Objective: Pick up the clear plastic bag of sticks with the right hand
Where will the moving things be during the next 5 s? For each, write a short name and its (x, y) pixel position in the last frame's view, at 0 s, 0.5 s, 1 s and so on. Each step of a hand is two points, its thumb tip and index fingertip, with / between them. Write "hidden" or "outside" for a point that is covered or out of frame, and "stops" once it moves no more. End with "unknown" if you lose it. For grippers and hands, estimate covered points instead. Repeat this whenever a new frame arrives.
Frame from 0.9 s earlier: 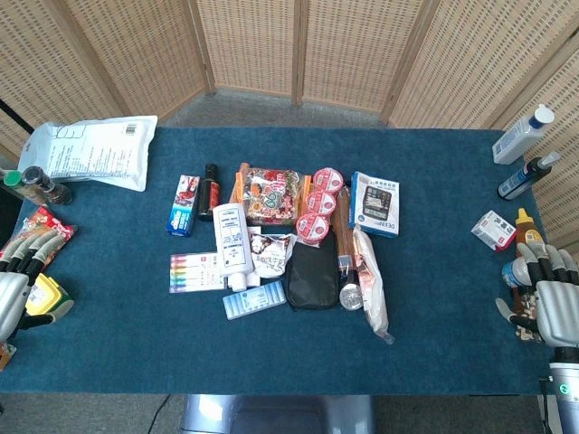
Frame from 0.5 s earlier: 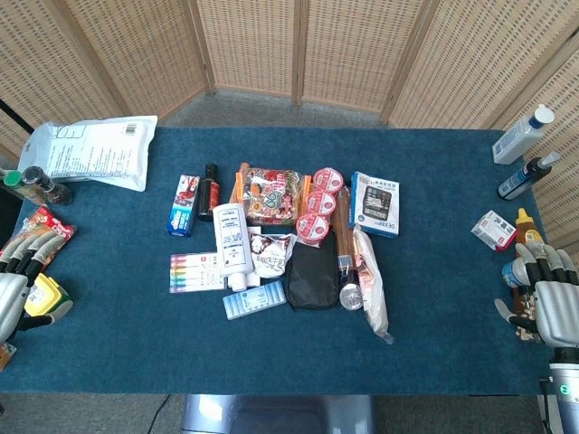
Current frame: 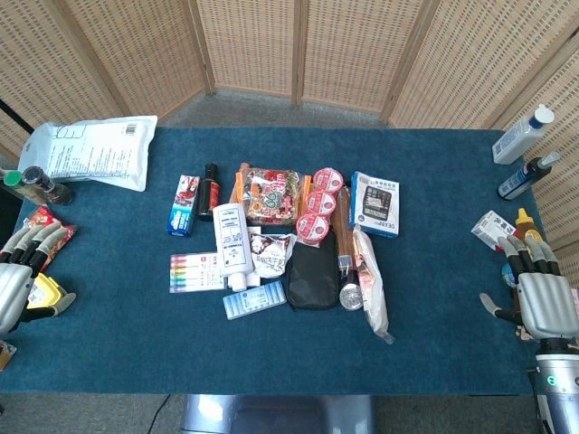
clear plastic bag of sticks: (371, 283) (371, 283) (371, 283) (371, 283) (371, 283) (371, 283) (371, 283) (372, 284) (382, 289) (394, 289) (398, 274)
left robot hand: (75, 295)/(67, 230) (77, 295)/(70, 230) (71, 295)/(62, 230) (72, 296)/(62, 231) (71, 298)/(60, 233) stops
right robot hand: (481, 295)/(499, 238) (446, 295)/(449, 237) (413, 295)/(396, 241) (401, 301)/(375, 253) (396, 300)/(364, 257) (392, 303)/(355, 265) (389, 306)/(350, 272) (394, 304)/(352, 274) (395, 300)/(367, 278) (402, 297)/(380, 276) (406, 282)/(385, 257)

